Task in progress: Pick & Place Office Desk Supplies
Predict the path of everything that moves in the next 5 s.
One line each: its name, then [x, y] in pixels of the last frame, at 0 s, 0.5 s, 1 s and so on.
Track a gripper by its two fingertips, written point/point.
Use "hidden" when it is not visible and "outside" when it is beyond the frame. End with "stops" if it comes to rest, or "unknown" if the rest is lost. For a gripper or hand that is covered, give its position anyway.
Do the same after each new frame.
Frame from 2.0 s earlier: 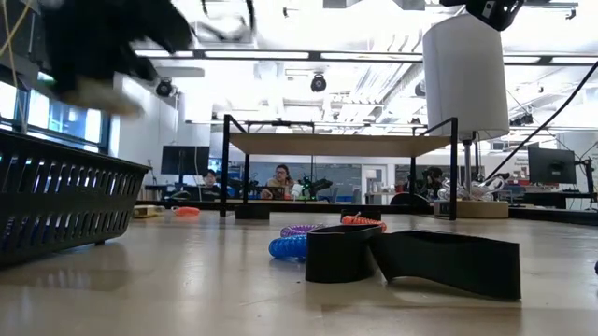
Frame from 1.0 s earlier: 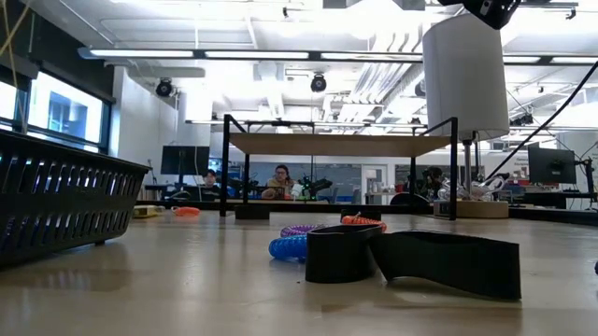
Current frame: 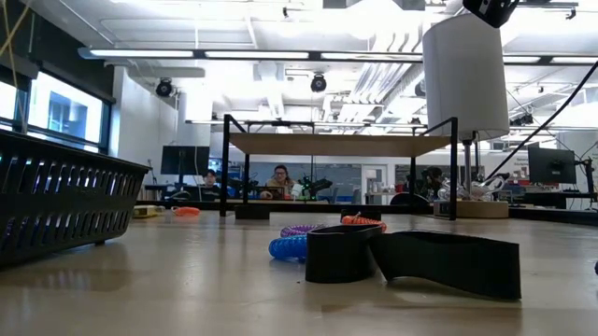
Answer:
robot's left gripper: outside [48, 41]/[66, 20] [119, 69]/[136, 59] [106, 108]/[125, 106] [85, 133]/[107, 135] [83, 170]/[95, 176] [81, 174]/[92, 181] [73, 183]/[84, 191] [82, 194]/[94, 201] [88, 205]/[101, 211] [86, 208]/[95, 212]
robot's right gripper: outside outside outside outside/[438, 2] outside/[437, 5] outside/[440, 10] outside/[445, 18] stops

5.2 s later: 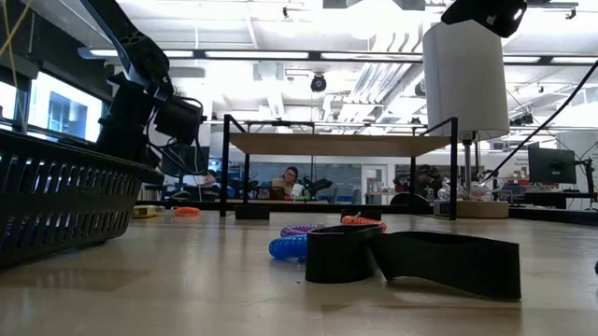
robot's left gripper: [89, 209]/[91, 210] [80, 199]/[81, 199] [147, 93]/[147, 93] outside outside outside outside outside stops
robot's right gripper: outside/[441, 18] outside/[441, 17] outside/[431, 2] outside outside outside outside outside outside outside outside

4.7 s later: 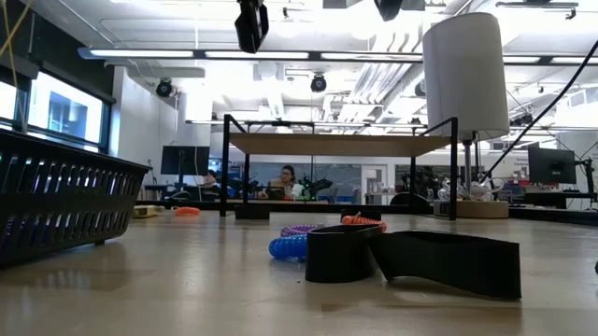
robot's right gripper: outside outside outside outside outside outside outside outside outside outside outside/[365, 25]

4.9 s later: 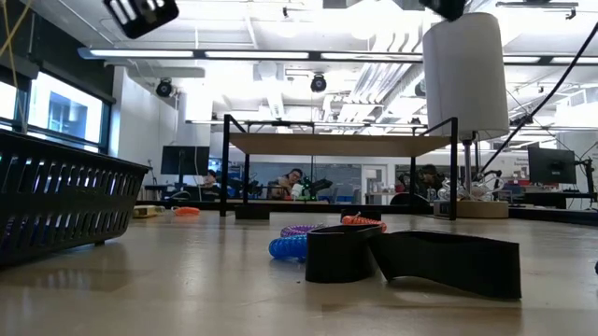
robot's right gripper: outside [348, 141]/[354, 146] [356, 209]/[361, 207] [352, 215]/[359, 213] [356, 225]/[360, 223] [361, 255]/[363, 251] [377, 216]/[378, 216] outside outside outside outside

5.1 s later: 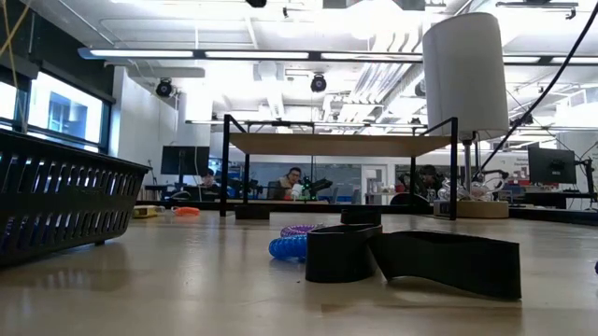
orange spiral hair tie: hidden hidden hidden hidden hidden [20, 36] [29, 112] [28, 175] [49, 226] stops
robot's left gripper: outside outside outside outside outside outside [17, 153]/[13, 151] [33, 153]/[8, 131] [87, 108]/[93, 93] [131, 138]/[149, 136] [125, 152]/[146, 152]
robot's right gripper: outside outside outside outside outside outside outside outside outside outside/[292, 15] outside/[299, 36]

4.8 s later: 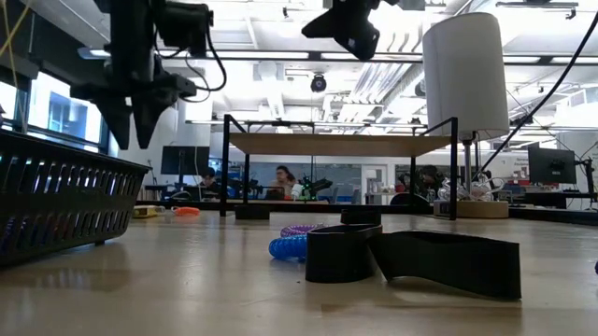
small yellow box: [143, 212] [143, 212] [143, 212] [143, 212] [142, 212] [137, 198] [114, 126] [92, 55] [79, 12] hidden hidden
robot's left gripper: [128, 148]/[145, 148] [124, 155]/[155, 156] [125, 182]/[160, 182] [126, 198]/[161, 199] [122, 211]/[154, 214] [128, 212]/[144, 214] [115, 169]/[129, 169] [67, 73]/[83, 56] outside outside outside
robot's right gripper: outside/[300, 31] outside/[301, 37] [309, 1]/[308, 47] outside/[307, 45] [310, 1]/[309, 48] [312, 3]/[311, 50] [312, 4]/[311, 50] outside/[306, 45] outside/[310, 37] outside/[317, 23] outside/[321, 4]

